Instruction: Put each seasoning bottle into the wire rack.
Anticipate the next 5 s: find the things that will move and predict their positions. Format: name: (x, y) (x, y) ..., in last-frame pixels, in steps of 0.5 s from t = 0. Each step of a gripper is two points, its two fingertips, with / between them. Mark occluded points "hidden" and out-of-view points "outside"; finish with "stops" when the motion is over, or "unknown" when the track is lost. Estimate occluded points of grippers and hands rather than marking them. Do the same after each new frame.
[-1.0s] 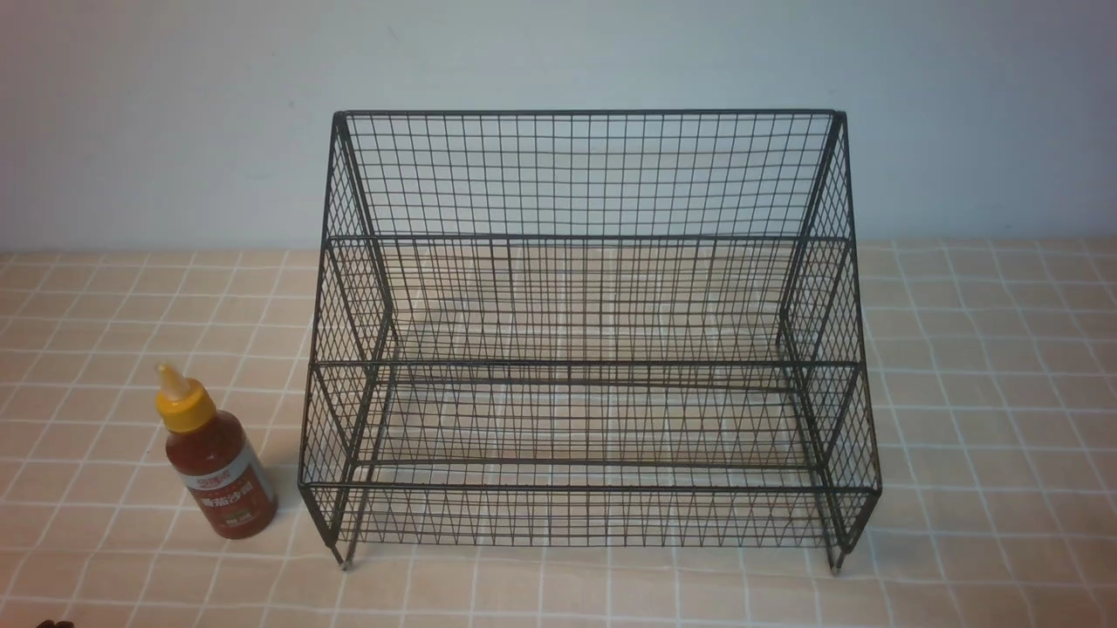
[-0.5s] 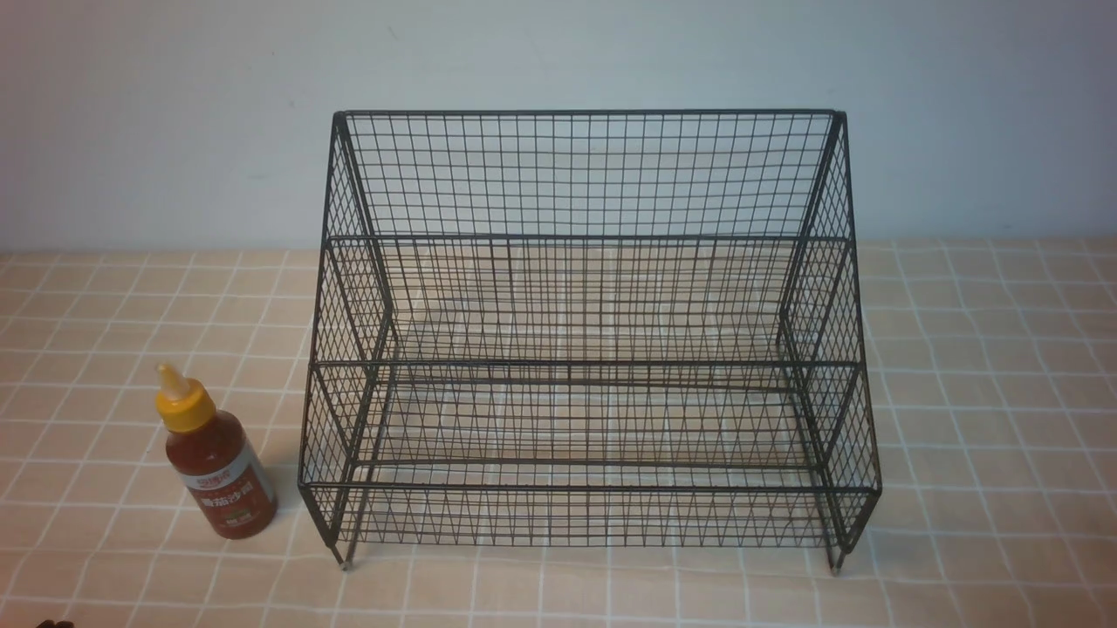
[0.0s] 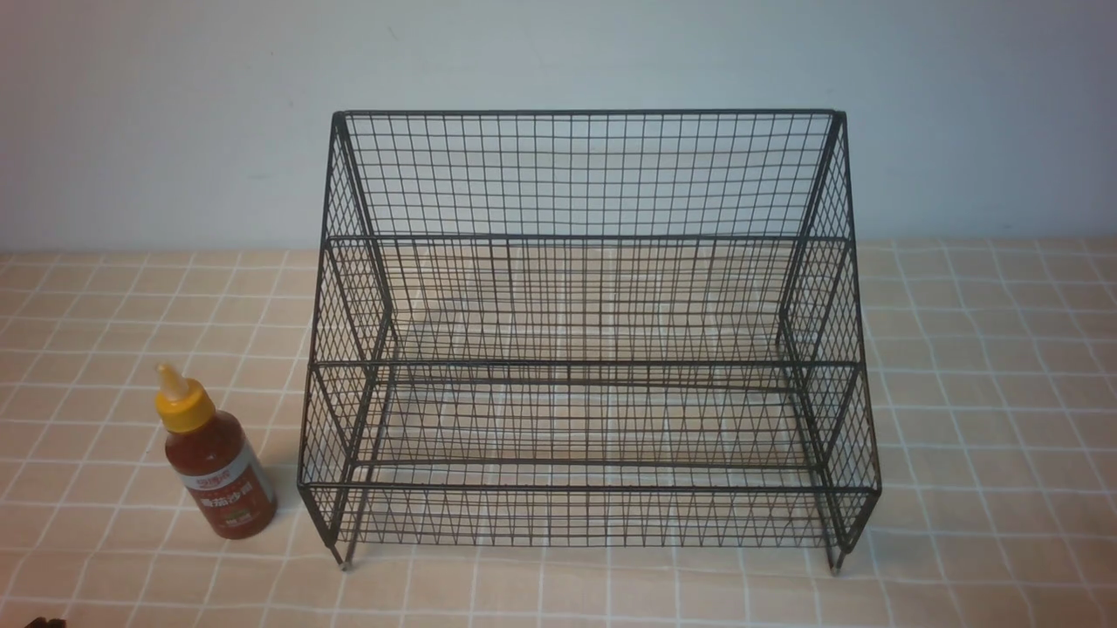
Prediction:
red sauce bottle with yellow cap: (215, 461) (215, 461) (215, 461) (215, 461) (209, 462) (82, 399) (195, 370) (393, 366) (408, 421) (414, 445) (414, 445)
black robot gripper: (38, 619)/(63, 623) outside (47, 391)/(98, 391) (143, 342)/(204, 337) (155, 354)/(185, 352) (0, 237)/(31, 235) (96, 190)/(141, 199) (360, 222)/(393, 232) (384, 295)/(420, 307) (339, 272)/(387, 293) (44, 441)/(89, 447)

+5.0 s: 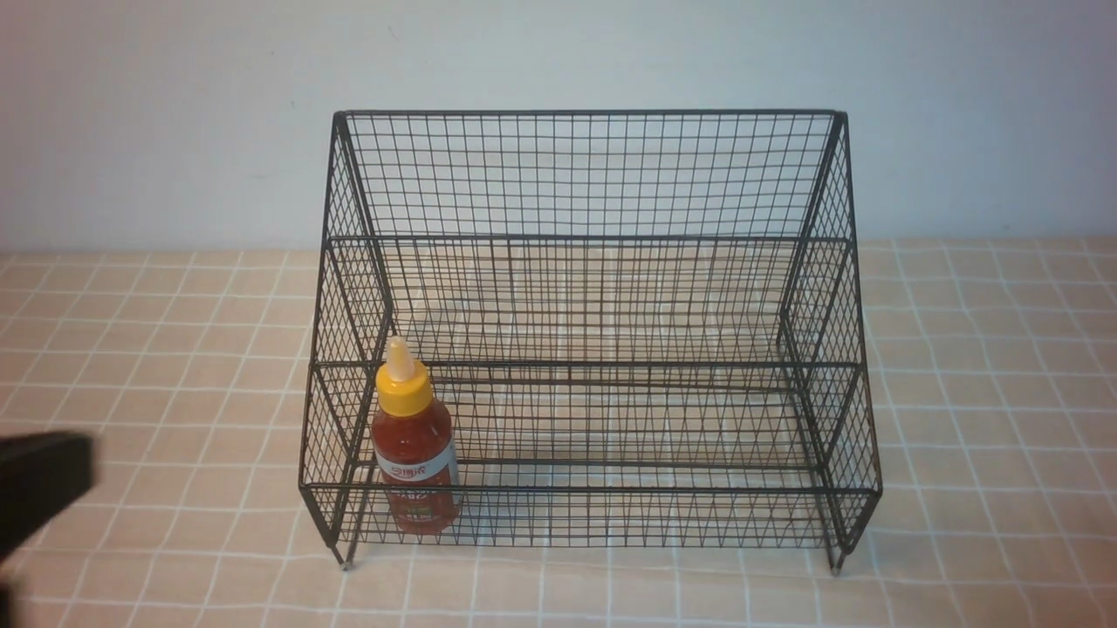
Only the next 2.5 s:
black robot gripper: (44, 441)/(89, 447) outside outside (30, 623)/(47, 623) stops

